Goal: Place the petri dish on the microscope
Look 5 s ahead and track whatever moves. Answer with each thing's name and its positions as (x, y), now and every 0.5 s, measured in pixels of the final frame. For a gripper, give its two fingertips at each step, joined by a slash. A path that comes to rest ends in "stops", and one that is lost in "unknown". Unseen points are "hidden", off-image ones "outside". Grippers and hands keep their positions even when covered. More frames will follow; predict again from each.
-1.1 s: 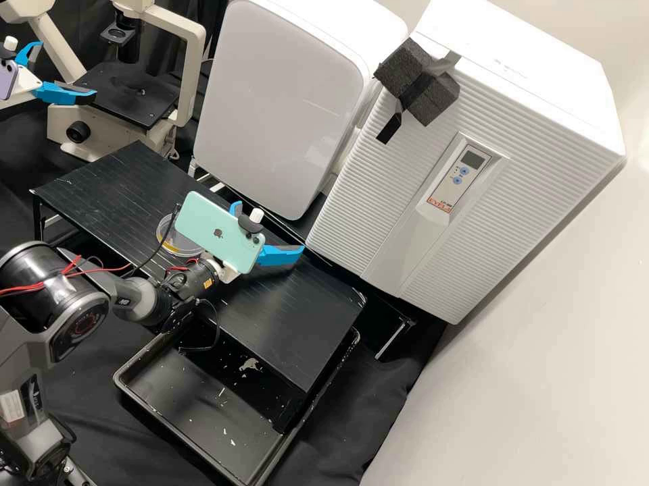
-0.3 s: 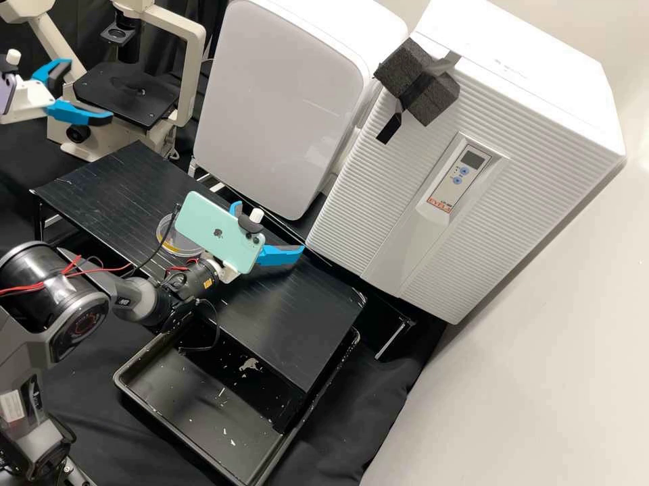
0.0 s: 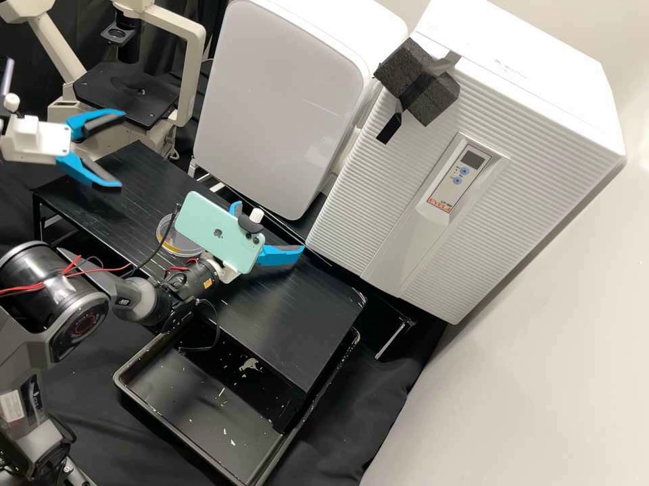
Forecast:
clear petri dish: (182, 235) (182, 235) (182, 235) (182, 235) (182, 235) (182, 235) (182, 235) (182, 235) (181, 233) (171, 218) (141, 161)
left gripper: (126, 114)/(122, 186) (156, 165)/(133, 228) (175, 199)/(141, 258) (189, 196)/(158, 251) (196, 198)/(170, 254) (198, 202)/(174, 257) (199, 203)/(174, 258) (198, 205)/(177, 257) (196, 207)/(181, 253) (184, 192)/(173, 237) (145, 136)/(151, 177)

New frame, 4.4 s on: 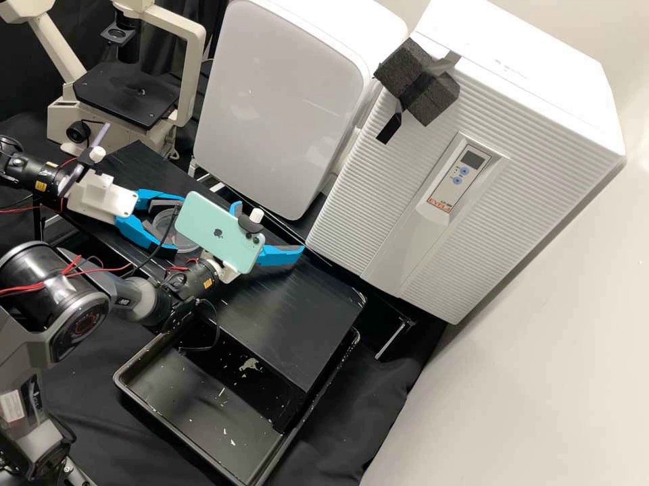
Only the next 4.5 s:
clear petri dish: (177, 230) (147, 172) (117, 115) (107, 89) (118, 81) (123, 78) stops
left gripper: (192, 204)/(177, 249) (153, 147)/(155, 189) (114, 91)/(134, 128) (98, 67)/(127, 101) (108, 60)/(139, 93) (113, 57)/(144, 89) (113, 57)/(144, 88) (115, 60)/(146, 91) (107, 60)/(146, 97) (61, 47)/(112, 96)

